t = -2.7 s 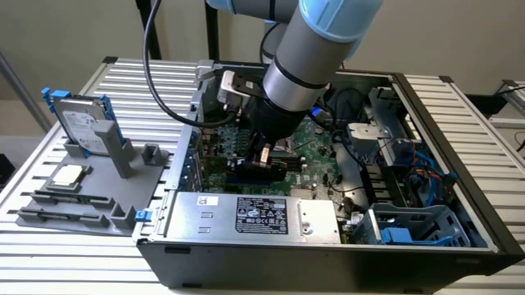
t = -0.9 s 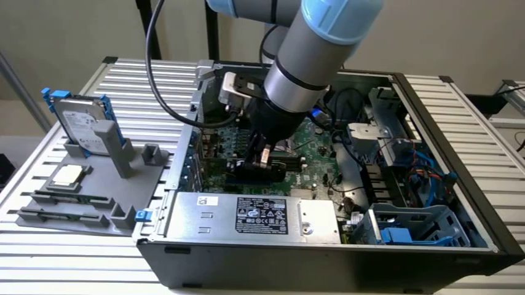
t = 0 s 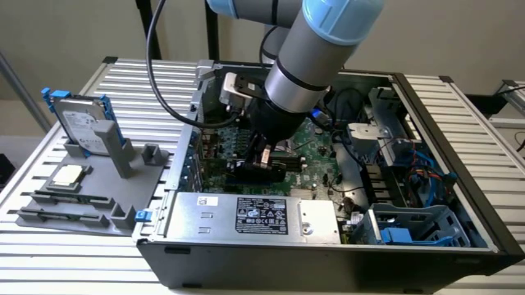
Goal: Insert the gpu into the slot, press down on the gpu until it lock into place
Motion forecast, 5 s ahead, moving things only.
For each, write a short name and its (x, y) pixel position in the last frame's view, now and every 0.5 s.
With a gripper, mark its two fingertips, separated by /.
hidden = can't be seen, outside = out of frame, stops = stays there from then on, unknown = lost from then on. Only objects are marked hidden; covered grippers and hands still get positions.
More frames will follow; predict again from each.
gripper: (246, 164)/(246, 171) (246, 164)/(246, 171) (246, 163)/(246, 171) (247, 153)/(246, 167) (247, 146)/(247, 159) (252, 147)/(252, 156) (253, 151)/(253, 152) (248, 151)/(248, 151) stops

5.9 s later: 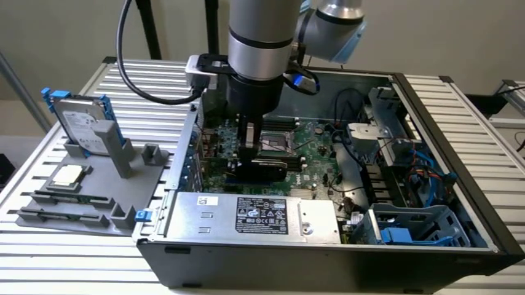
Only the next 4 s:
gripper: (246, 148)/(245, 159) (247, 149)/(246, 161) (247, 149)/(246, 162) (246, 149)/(246, 165) (246, 152)/(246, 167) (246, 155)/(246, 170) stops

